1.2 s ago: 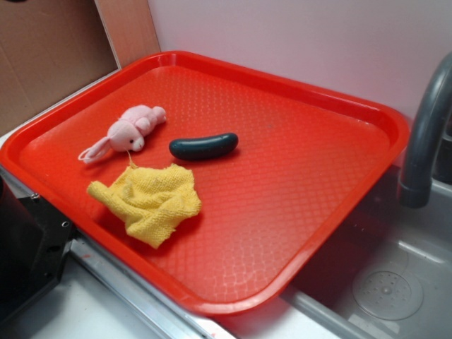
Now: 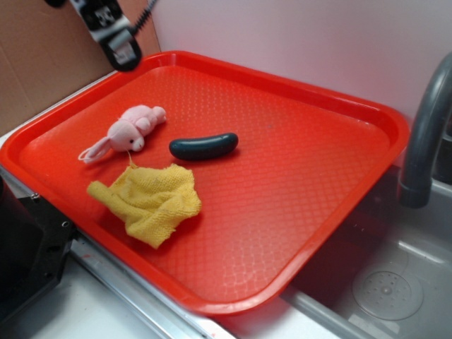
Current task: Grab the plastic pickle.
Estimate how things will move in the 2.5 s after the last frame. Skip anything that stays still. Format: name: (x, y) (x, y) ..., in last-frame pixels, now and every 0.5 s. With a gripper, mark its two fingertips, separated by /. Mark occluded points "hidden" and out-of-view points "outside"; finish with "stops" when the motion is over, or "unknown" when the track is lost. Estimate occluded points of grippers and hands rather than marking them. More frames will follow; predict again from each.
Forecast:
dark green plastic pickle: (203, 148) (204, 148) (204, 149) (200, 143) (176, 115) (147, 54)
robot's right gripper: (118, 46)/(135, 64) (186, 95)/(191, 119) (207, 137)/(210, 166) (208, 152)/(213, 174) (181, 125)/(194, 138) (140, 54)/(164, 62)

